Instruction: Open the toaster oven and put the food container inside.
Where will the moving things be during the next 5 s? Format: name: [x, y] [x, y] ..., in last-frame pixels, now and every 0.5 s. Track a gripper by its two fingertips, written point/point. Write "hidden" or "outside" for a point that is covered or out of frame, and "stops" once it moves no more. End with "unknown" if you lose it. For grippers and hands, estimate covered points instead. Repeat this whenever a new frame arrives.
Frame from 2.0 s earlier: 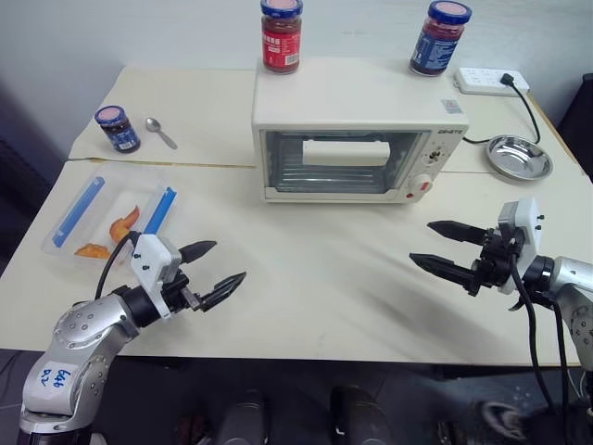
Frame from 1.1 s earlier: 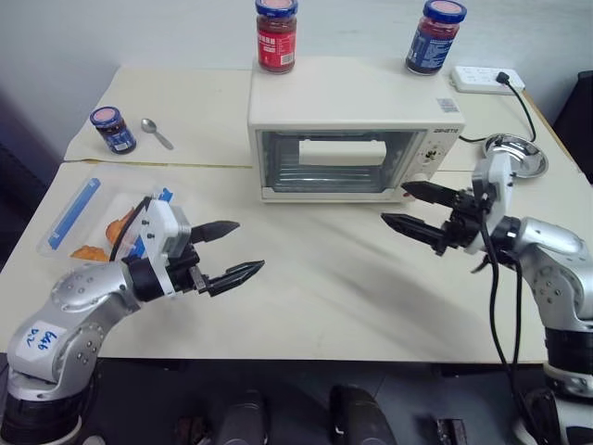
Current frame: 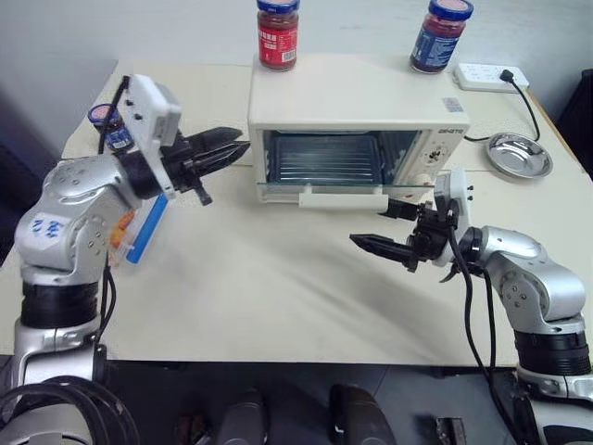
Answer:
glass toaster oven door with white handle: [340, 189] [345, 198] [343, 228] [339, 235] stops
clear food container with blue clips: [116, 213] [116, 213] [116, 213] [116, 213] [116, 213] [116, 213] [127, 220] [147, 230] [202, 236] [286, 211] [334, 217]
left gripper: [243, 133]/[251, 144] [283, 173]/[284, 178] [289, 223]/[291, 227] [278, 235]/[279, 239] [134, 212]/[143, 228] [100, 225]/[111, 235] [108, 238]/[117, 247] [115, 251]/[122, 262] [155, 243]/[158, 249] [231, 207]/[234, 212] [280, 191]/[281, 197]
right gripper: [367, 205]/[349, 236] [391, 217]/[371, 248] [450, 239]/[433, 275] [425, 200]/[412, 242] [382, 189]/[380, 229] [367, 195]/[366, 235] [378, 200]/[373, 239] [393, 205]/[384, 240] [406, 213]/[394, 245] [429, 224]/[411, 255] [446, 227]/[424, 257]

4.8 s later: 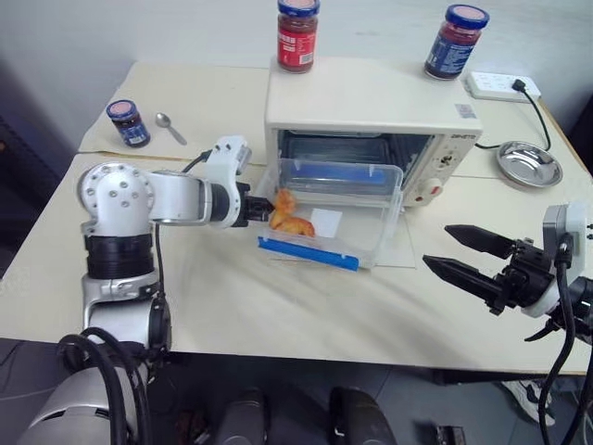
glass toaster oven door with white handle: [339, 235] [339, 235] [339, 235] [339, 235] [339, 235] [339, 235] [339, 235] [339, 235] [339, 235] [338, 214] [336, 169]
clear food container with blue clips: [331, 214] [339, 220] [345, 222] [344, 222] [339, 199] [339, 165] [332, 160] stops
left gripper: [272, 206]/[274, 211] [291, 169]/[292, 174] [278, 182]/[279, 187] [279, 225]/[280, 229] [304, 234]/[306, 237] [301, 186]/[303, 189] [299, 183]/[301, 186] [261, 188]/[266, 208] [223, 193]/[231, 231] [200, 192]/[210, 239] [197, 182]/[209, 228]
right gripper: [444, 228]/[423, 258] [448, 225]/[425, 256] [429, 247]/[417, 267] [393, 268]/[391, 275] [372, 243]/[372, 247] [352, 203]/[351, 207] [348, 207]/[347, 210] [365, 234]/[364, 237] [381, 262]/[380, 265] [407, 243]/[406, 247] [450, 174]/[446, 183]

